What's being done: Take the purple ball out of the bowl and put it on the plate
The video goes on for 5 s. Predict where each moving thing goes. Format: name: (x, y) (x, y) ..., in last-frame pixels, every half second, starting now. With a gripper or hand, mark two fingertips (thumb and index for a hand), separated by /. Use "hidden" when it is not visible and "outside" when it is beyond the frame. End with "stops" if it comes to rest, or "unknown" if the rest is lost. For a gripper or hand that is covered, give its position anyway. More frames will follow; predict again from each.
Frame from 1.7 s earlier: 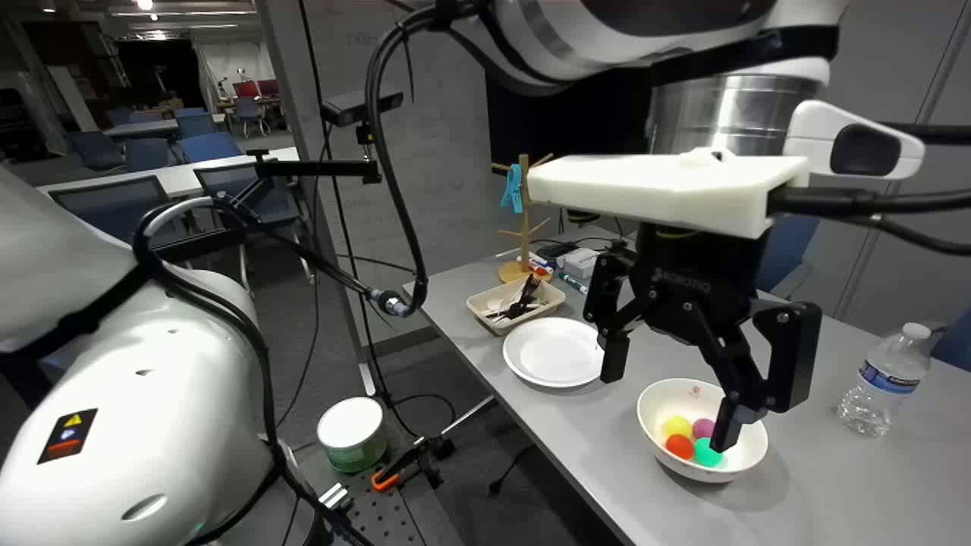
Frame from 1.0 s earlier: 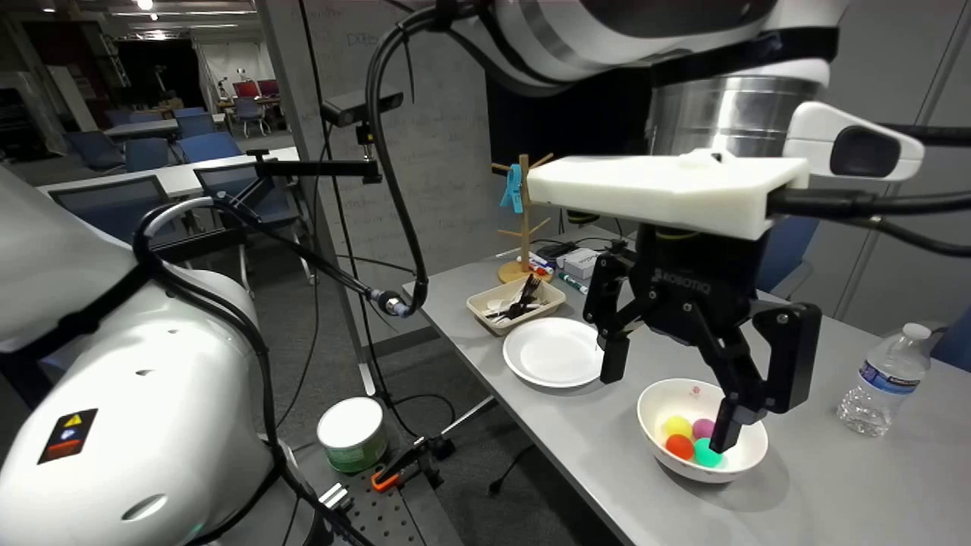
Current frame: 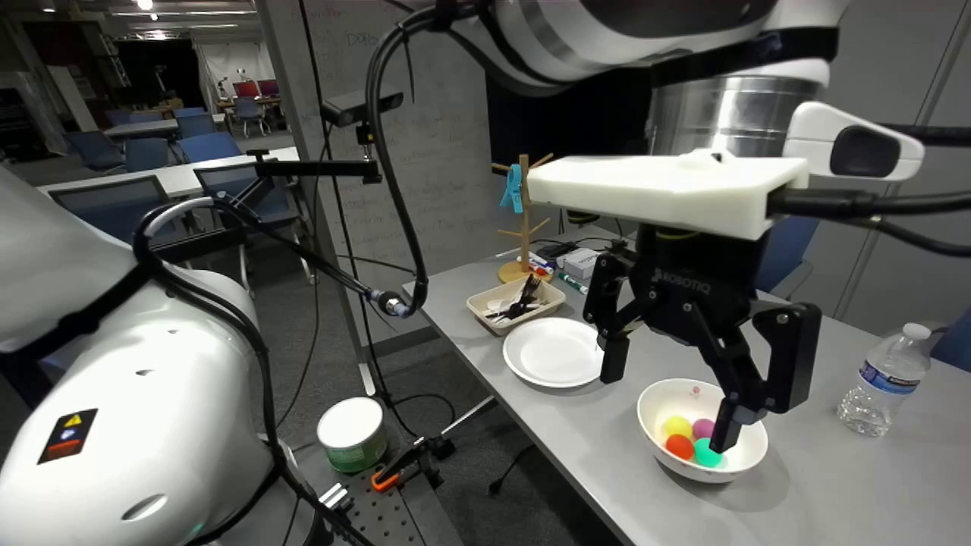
gripper: (714, 445)/(613, 383) (714, 445)/(613, 383) (715, 444)/(614, 383) (730, 428)/(630, 372) (679, 387)/(599, 338) (656, 363)/(583, 320) (670, 350)/(598, 313) (692, 330)/(629, 304) (696, 338)/(637, 311) (696, 338)/(637, 311) (709, 360)/(650, 331)

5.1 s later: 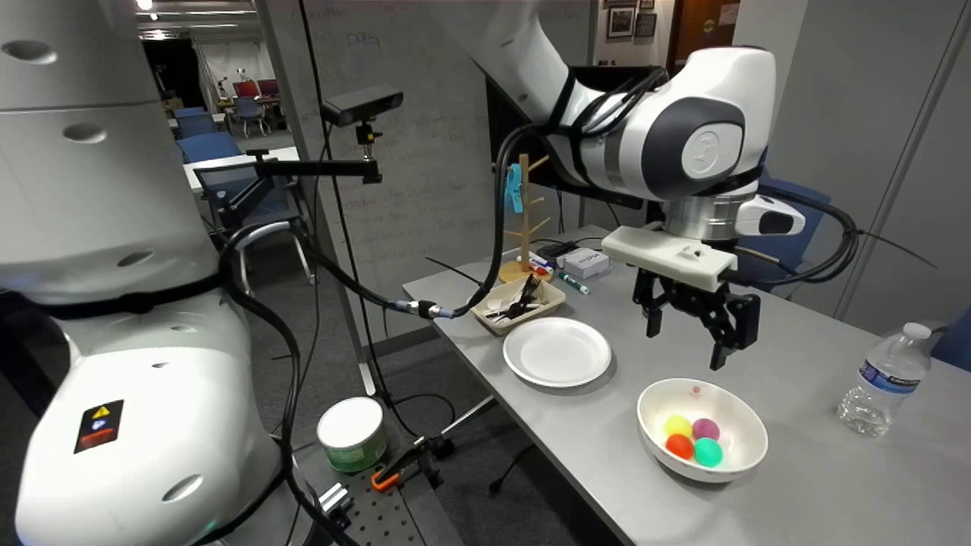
purple ball: (706, 431) (706, 431) (706, 431) (706, 431) (706, 431) (706, 431) (710, 433) (719, 439) (724, 442) (722, 440) (717, 411)
red ball: (680, 447) (680, 447) (680, 447) (680, 447) (680, 447) (680, 448) (683, 449) (687, 453) (688, 455) (687, 454) (698, 456)
gripper: (712, 366)/(653, 336) (733, 399)/(676, 369) (736, 419)/(682, 385) (732, 429)/(680, 394) (732, 434)/(682, 400) (734, 447)/(685, 412) (740, 452)/(692, 415) (743, 454)/(710, 429) (740, 449)/(720, 434) (736, 449)/(717, 433) (737, 424)/(716, 409)

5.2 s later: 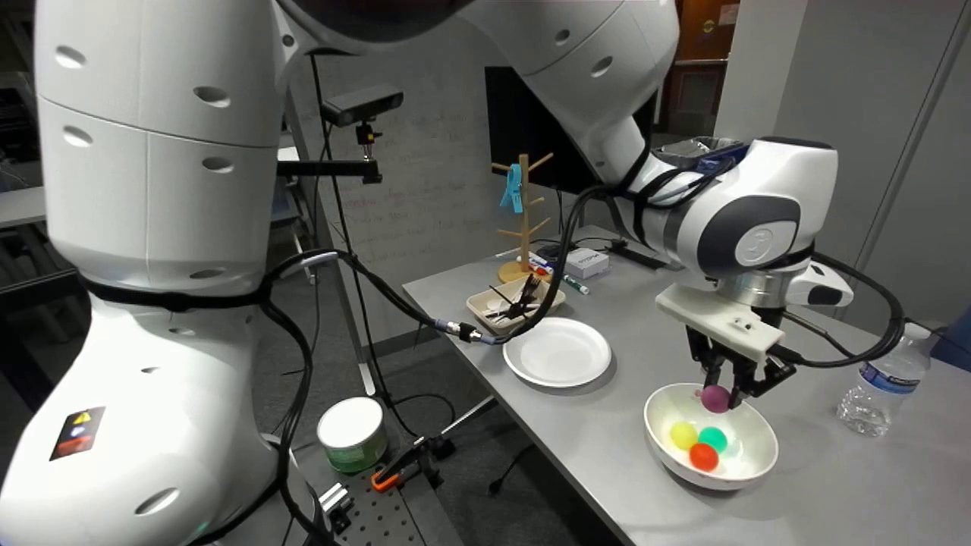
purple ball: (715, 399) (660, 357) (608, 345) (577, 347) (564, 357) (555, 368) stops
human hand: outside outside (2, 241)/(14, 238) (16, 246)/(46, 250) (11, 241)/(49, 243) (3, 235)/(46, 232) outside outside outside outside outside
gripper: (730, 405)/(709, 391) (676, 357)/(657, 347) (620, 346)/(602, 338) (587, 347)/(571, 340) (571, 360)/(556, 354) (582, 356)/(547, 345) (592, 345)/(551, 333) (602, 332)/(559, 321) (614, 325)/(567, 312) (603, 326)/(553, 308) (604, 323)/(551, 301)

